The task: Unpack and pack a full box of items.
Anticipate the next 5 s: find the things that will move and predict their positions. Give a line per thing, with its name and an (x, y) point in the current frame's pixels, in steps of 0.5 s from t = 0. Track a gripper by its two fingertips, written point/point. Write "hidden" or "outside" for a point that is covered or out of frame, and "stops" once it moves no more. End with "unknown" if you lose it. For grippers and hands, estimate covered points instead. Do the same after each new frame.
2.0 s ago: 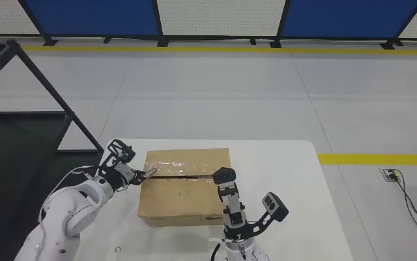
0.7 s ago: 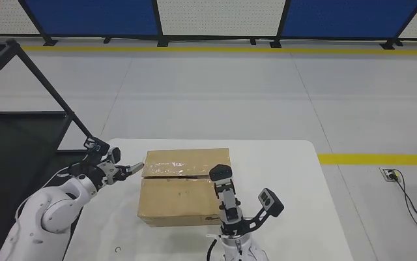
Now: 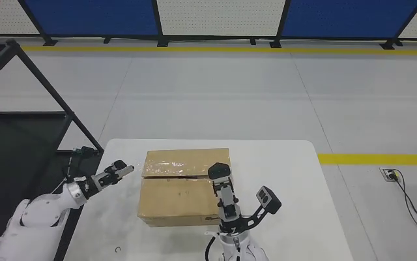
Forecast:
clear tape strip: (176, 167) (171, 167) (175, 168) (177, 168) (179, 169) (180, 170) (182, 170) stops
robot's left gripper: (124, 165)/(132, 168) (125, 169)/(121, 165) (137, 168)/(136, 162) (136, 163)/(136, 163) (134, 161)/(134, 161) (135, 160)/(135, 160) (139, 157)/(139, 157) (142, 156)/(142, 156) (143, 156)/(143, 156) (144, 156)/(144, 156) (140, 159)/(139, 159)
robot's right gripper: (225, 189)/(217, 164) (219, 186)/(212, 162) (222, 191)/(215, 165) (208, 187)/(204, 169) (184, 182)/(186, 171) (186, 183)/(187, 172) (215, 178)/(209, 164) (230, 176)/(214, 163) (242, 157)/(228, 156) (218, 146)/(221, 161) (224, 146)/(223, 162)

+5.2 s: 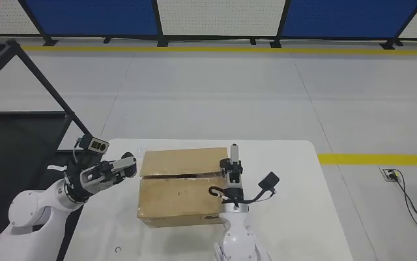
robot's left gripper: (137, 159)/(137, 159) (137, 163)/(137, 163) (132, 167)/(132, 167) (136, 168)/(135, 168) (135, 169)/(135, 169) (134, 169)/(134, 169) (134, 164)/(133, 164) (135, 158)/(135, 158) (133, 152)/(132, 152) (143, 147)/(142, 147) (145, 143)/(145, 143)
robot's right gripper: (234, 145)/(228, 161) (231, 146)/(226, 163) (226, 146)/(222, 164) (223, 151)/(220, 168) (220, 151)/(219, 169) (222, 151)/(219, 169) (231, 149)/(223, 165) (226, 151)/(217, 165) (232, 148)/(220, 162) (242, 149)/(225, 161) (234, 151)/(221, 165)

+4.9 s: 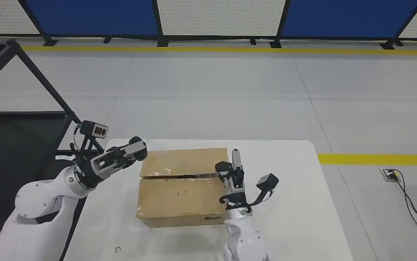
clear tape strip: (183, 172) (180, 172) (178, 174) (177, 174) (176, 174) (176, 175) (175, 175) (176, 172) (176, 170) stops
robot's left gripper: (146, 143)/(146, 143) (138, 148)/(138, 148) (133, 154)/(133, 154) (131, 159)/(131, 159) (127, 160)/(127, 160) (130, 157)/(130, 157) (129, 156)/(129, 156) (131, 157)/(131, 157) (132, 160)/(125, 156) (142, 175)/(117, 163) (155, 185)/(132, 170)
robot's right gripper: (236, 150)/(222, 164) (229, 151)/(216, 165) (218, 150)/(210, 166) (216, 151)/(206, 166) (210, 158)/(200, 175) (208, 166)/(197, 189) (200, 157)/(185, 185) (187, 163)/(185, 166) (186, 160)/(186, 160) (194, 149)/(194, 149) (201, 144)/(201, 144)

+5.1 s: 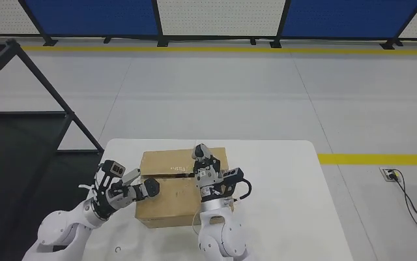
robot's left gripper: (159, 185)/(136, 170) (171, 171)/(154, 155) (183, 187)/(165, 166) (188, 183)/(169, 159) (175, 169)/(167, 158) (145, 151)/(151, 167) (145, 151)/(152, 168) (155, 155)/(175, 185) (162, 153)/(188, 184) (151, 149)/(177, 179) (154, 157)/(170, 182)
robot's right gripper: (202, 144)/(202, 144) (203, 143)/(203, 143) (207, 140)/(206, 141) (212, 138)/(212, 138) (206, 141)/(206, 141) (198, 145)/(198, 145) (201, 145)/(200, 145) (200, 142)/(200, 142) (211, 139)/(198, 145) (223, 145)/(191, 161) (225, 155)/(200, 161)

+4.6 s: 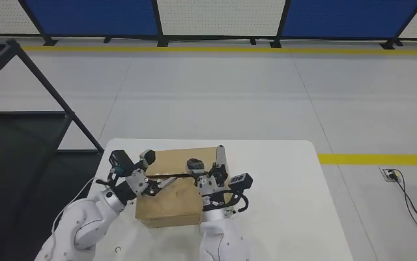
robot's left gripper: (151, 150)/(177, 180) (155, 158)/(169, 181) (159, 161)/(170, 178) (174, 181)/(173, 175) (182, 183)/(182, 166) (188, 183)/(190, 159) (194, 180)/(197, 158) (199, 176)/(201, 166) (201, 172)/(201, 172) (199, 169)/(199, 169) (198, 188)/(199, 165)
robot's right gripper: (222, 147)/(192, 161) (226, 155)/(201, 160) (232, 152)/(206, 158) (244, 153)/(217, 156) (248, 154)/(219, 157) (250, 152)/(221, 155) (251, 152)/(221, 155) (250, 151)/(220, 155) (250, 152)/(220, 155) (253, 152)/(222, 154) (254, 151)/(221, 153)

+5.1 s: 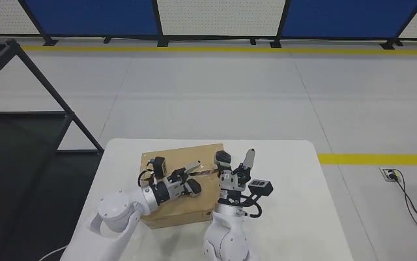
robot's left gripper: (198, 186)/(198, 161) (202, 179)/(202, 161) (204, 171)/(204, 170) (200, 180)/(199, 165) (203, 181)/(201, 165) (179, 168)/(182, 157) (145, 150)/(178, 173) (144, 144)/(180, 170) (157, 149)/(183, 184) (158, 144)/(183, 182) (173, 147)/(189, 188)

